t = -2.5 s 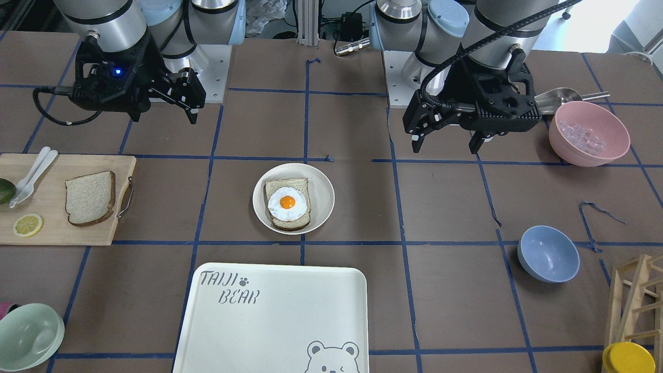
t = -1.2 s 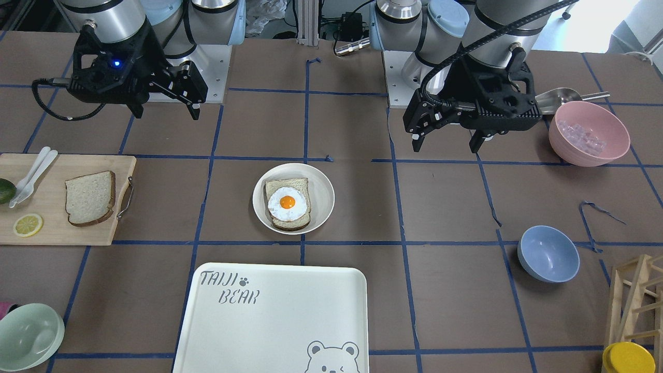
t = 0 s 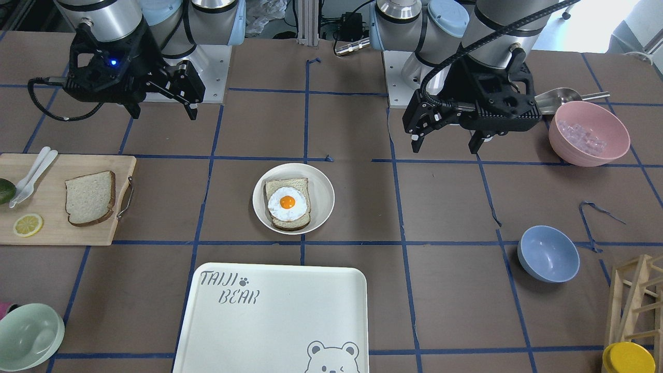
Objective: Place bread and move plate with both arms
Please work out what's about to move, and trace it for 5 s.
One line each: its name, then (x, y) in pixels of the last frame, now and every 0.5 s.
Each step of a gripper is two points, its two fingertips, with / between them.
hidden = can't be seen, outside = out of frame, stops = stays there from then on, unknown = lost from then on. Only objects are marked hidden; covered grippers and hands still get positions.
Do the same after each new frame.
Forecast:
robot's right gripper: (193, 116)/(141, 115) (193, 117)/(141, 115) (183, 127)/(131, 124) (164, 135)/(112, 128) (154, 159)/(105, 152) (131, 193)/(92, 188) (121, 199)/(92, 196) (121, 203)/(96, 200) (116, 207)/(92, 205) (115, 208)/(94, 205) (106, 206)/(102, 205)

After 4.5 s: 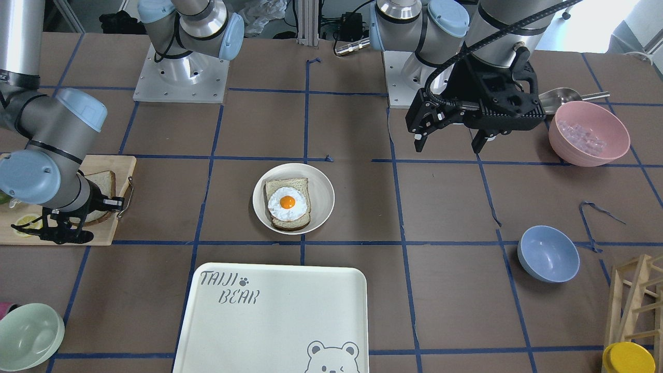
plain bread slice: (90, 198) (88, 197) (89, 191) (90, 184) (101, 177) (160, 170) (219, 163) (271, 168) (279, 174) (282, 179) (284, 186)
robot's right gripper: (115, 208)/(94, 205) (106, 206)/(102, 205) (101, 199)/(96, 198) (95, 189)/(93, 189) (109, 175)/(107, 175) (153, 163)/(151, 162) (231, 158)/(229, 157) (276, 159)/(274, 159) (288, 167)/(286, 166) (296, 173)/(295, 172) (300, 181)/(298, 181)

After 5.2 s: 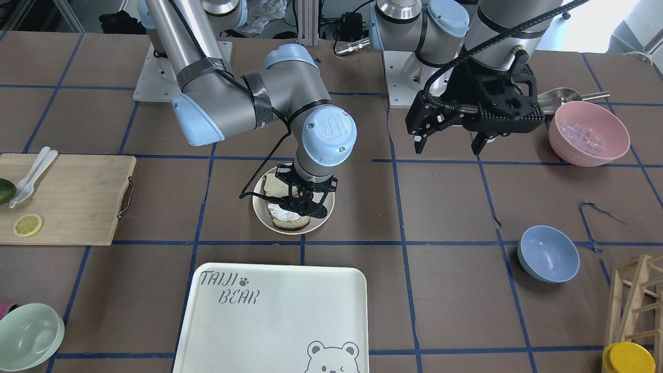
robot's left gripper: (471, 151)/(419, 150) (471, 151)/(419, 150) (472, 150)/(419, 150) (472, 149)/(420, 148) (473, 148)/(420, 148) (473, 148)/(420, 148) (472, 148)/(420, 147) (466, 153)/(416, 152) (444, 185)/(399, 185) (411, 199)/(374, 202) (375, 199)/(340, 204)
robot's right gripper: (301, 186)/(300, 186) (311, 189)/(308, 188) (315, 193)/(291, 187) (261, 198)/(216, 196) (210, 165)/(160, 166) (199, 150)/(148, 151) (195, 140)/(142, 143) (191, 132)/(137, 134) (191, 129)/(137, 131) (191, 130)/(138, 132) (188, 134)/(135, 135)

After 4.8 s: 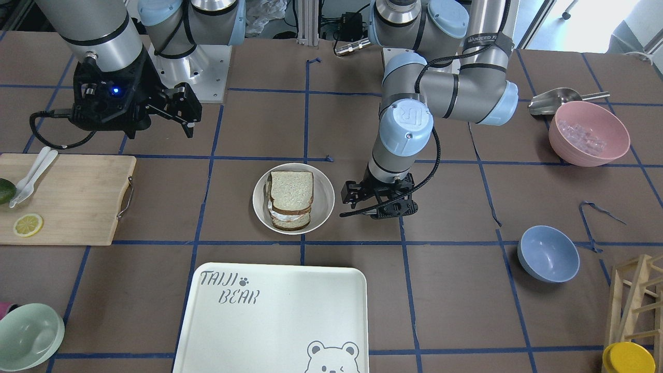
plain bread slice: (291, 193) (291, 193) (297, 192) (304, 191) (305, 203) (305, 215) (304, 227) (301, 244) (294, 283) (287, 314) (285, 317)
round white plate: (293, 198) (293, 198) (298, 198) (302, 198) (305, 210) (307, 222) (308, 235) (306, 252) (297, 292) (289, 323) (286, 325)
bread slice with fried egg: (288, 204) (288, 204) (292, 204) (297, 204) (301, 217) (304, 230) (305, 244) (302, 264) (292, 302) (284, 333) (282, 334)
robot's left gripper: (389, 200)/(354, 204) (363, 196)/(329, 200) (354, 195)/(326, 198) (343, 198)/(337, 199) (345, 202)/(341, 202) (347, 212)/(344, 212) (346, 221)/(343, 222) (350, 236)/(347, 236) (345, 280)/(342, 280) (334, 314)/(331, 314) (331, 316)/(328, 317)

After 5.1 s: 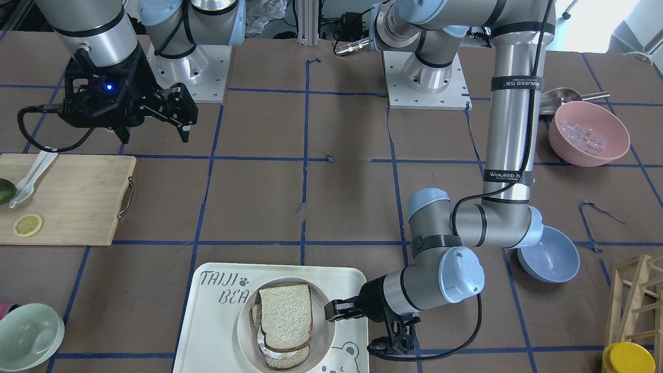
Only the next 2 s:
robot's left gripper: (330, 317)/(328, 317) (342, 317)/(321, 318) (367, 276)/(328, 275) (409, 192)/(364, 190) (436, 146)/(387, 146)

